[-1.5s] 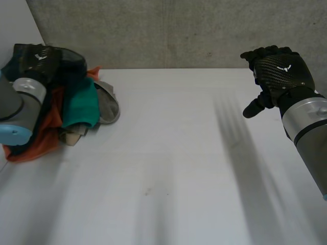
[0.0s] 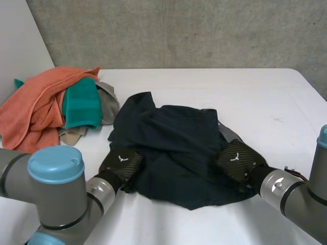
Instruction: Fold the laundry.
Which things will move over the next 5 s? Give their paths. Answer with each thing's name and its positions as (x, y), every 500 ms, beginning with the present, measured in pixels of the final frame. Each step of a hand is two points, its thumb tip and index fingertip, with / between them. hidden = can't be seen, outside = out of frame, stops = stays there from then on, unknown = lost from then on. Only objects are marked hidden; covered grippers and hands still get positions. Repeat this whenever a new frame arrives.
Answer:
dark navy garment: (176, 155) (187, 151) (194, 150) (192, 150) (192, 146) (199, 127) (173, 117) (146, 106) (149, 110) (172, 124) (195, 138)
left robot hand: (138, 177)/(142, 164) (137, 140)/(141, 128) (137, 128)/(141, 117) (140, 155)/(141, 142) (149, 148)/(151, 136) (147, 117)/(151, 104) (143, 87)/(147, 74) (139, 57)/(143, 43) (136, 51)/(140, 37) (135, 60)/(139, 47) (133, 70)/(137, 58)
right robot hand: (232, 185)/(219, 168) (242, 145)/(232, 132) (247, 131)/(239, 119) (245, 154)/(235, 140) (253, 153)/(244, 142) (276, 124)/(268, 111) (262, 108)/(251, 79) (249, 91)/(235, 47) (247, 95)/(230, 47) (252, 112)/(233, 67) (258, 129)/(236, 88)

